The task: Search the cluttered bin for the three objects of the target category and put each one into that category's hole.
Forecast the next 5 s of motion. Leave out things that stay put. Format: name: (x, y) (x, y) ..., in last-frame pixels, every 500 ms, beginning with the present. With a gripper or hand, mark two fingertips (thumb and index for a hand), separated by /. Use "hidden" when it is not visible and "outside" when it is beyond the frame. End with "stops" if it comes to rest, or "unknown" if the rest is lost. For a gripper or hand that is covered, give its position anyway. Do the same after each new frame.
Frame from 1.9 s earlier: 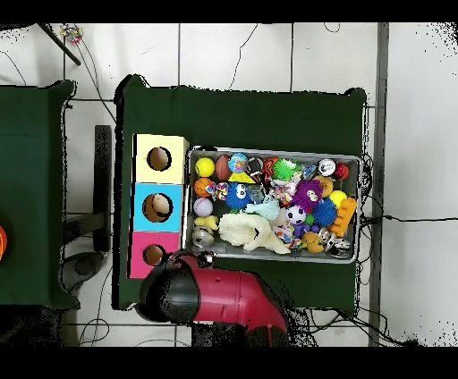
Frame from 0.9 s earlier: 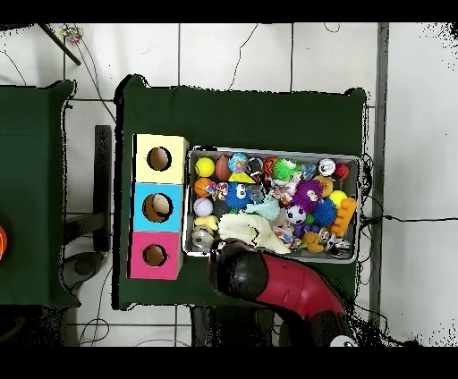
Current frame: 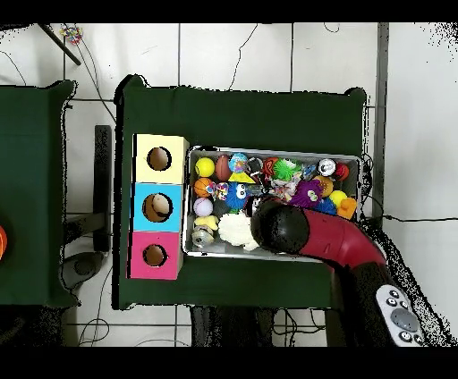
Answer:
robot gripper: (253, 204)/(275, 206) (268, 189)/(289, 191) (278, 182)/(299, 184) (285, 176)/(306, 177) (291, 172)/(312, 173) (295, 169)/(316, 170) (296, 169)/(318, 170) (298, 170)/(320, 171) (299, 171)/(321, 172) stops

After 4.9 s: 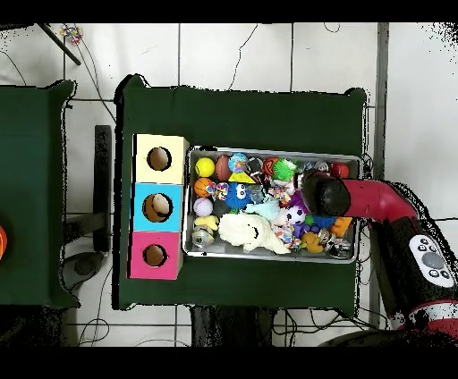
clear plastic capsule ball with blue toy: (309, 172) (310, 172) (310, 174) (303, 185) (281, 189) (257, 186) (245, 192) (225, 200) (187, 214) (148, 233) (139, 248)
purple spiky ball: (305, 198) (303, 202) (302, 206) (301, 208) hidden (304, 195) stops
robot gripper: (301, 173)/(321, 174) (302, 173)/(321, 176) (302, 175)/(320, 180) (296, 185)/(312, 191) (275, 191)/(291, 193) (250, 190)/(267, 188) (237, 194)/(254, 195) (217, 202)/(234, 204) (178, 215)/(195, 219) (140, 232)/(155, 239) (130, 247)/(146, 254)

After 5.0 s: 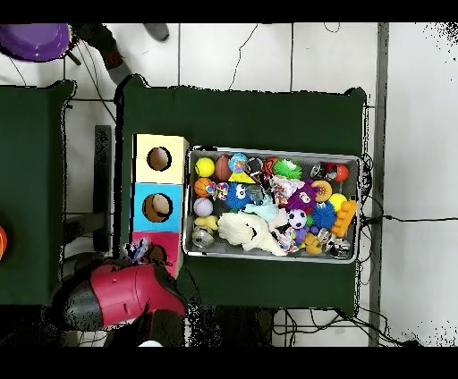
clear plastic capsule ball with blue toy: (139, 248) (143, 246) (137, 234) (141, 233) (146, 229) (152, 218) (156, 211) (156, 208) stops
robot gripper: (130, 247)/(146, 254) (135, 245)/(150, 252) (129, 232)/(145, 240) (132, 232)/(148, 239) (137, 227)/(153, 234) (143, 217)/(159, 224) (146, 211)/(163, 216) (147, 208)/(163, 213) stops

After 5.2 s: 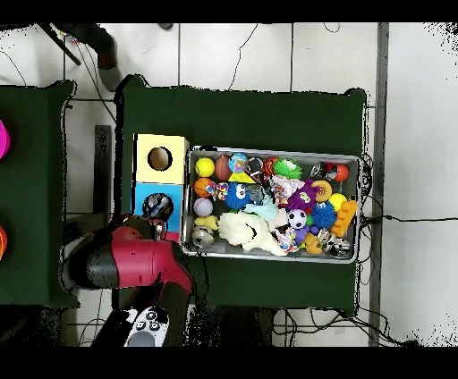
clear plastic capsule ball with blue toy: (158, 207) (160, 205) (163, 195) (160, 180) (167, 185) (167, 185) (167, 184) (167, 184) (169, 185) hidden hidden
robot gripper: (149, 207)/(165, 212) (151, 205)/(168, 210) (150, 198)/(171, 204) (146, 196)/(168, 202) (142, 200)/(163, 206) (136, 196)/(156, 204) (137, 179)/(154, 194) (146, 171)/(162, 196) (165, 170)/(178, 199) (185, 169)/(196, 196) (196, 168)/(208, 193)

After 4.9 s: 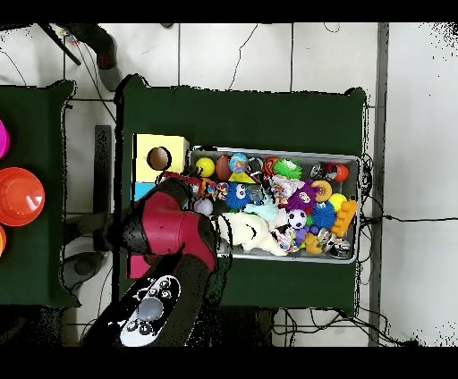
clear plastic capsule ball with blue toy: hidden (167, 181) (167, 182) (159, 185) hidden hidden hidden hidden hidden hidden (160, 205)
red-orange bowl: (15, 197) (15, 197) (15, 197) (10, 203) hidden (1, 206) stops
robot gripper: (195, 168)/(207, 193) (202, 164)/(215, 189) (197, 165)/(210, 191) (176, 164)/(187, 190) (168, 172)/(179, 196) (165, 184)/(176, 205) (165, 184)/(176, 205) (167, 186)/(177, 207) (189, 187)/(200, 207) (204, 186)/(215, 206) (212, 185)/(225, 204)
human hand: outside outside outside (24, 190)/(41, 195) (0, 208)/(4, 212) outside outside outside outside outside outside

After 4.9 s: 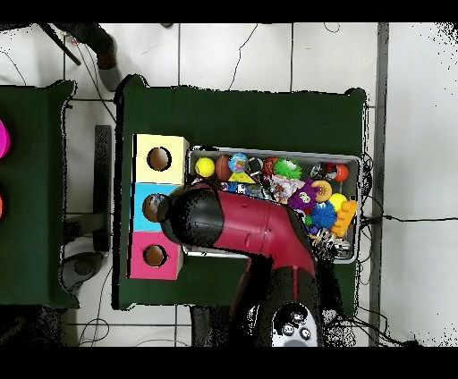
robot gripper: (210, 186)/(223, 205) (229, 180)/(243, 197) (234, 177)/(249, 194) (233, 174)/(248, 192) (237, 174)/(251, 191) (237, 173)/(251, 190) (242, 174)/(256, 191) (252, 177)/(265, 194) (264, 180)/(276, 198) (275, 181)/(286, 200) (278, 179)/(290, 197)

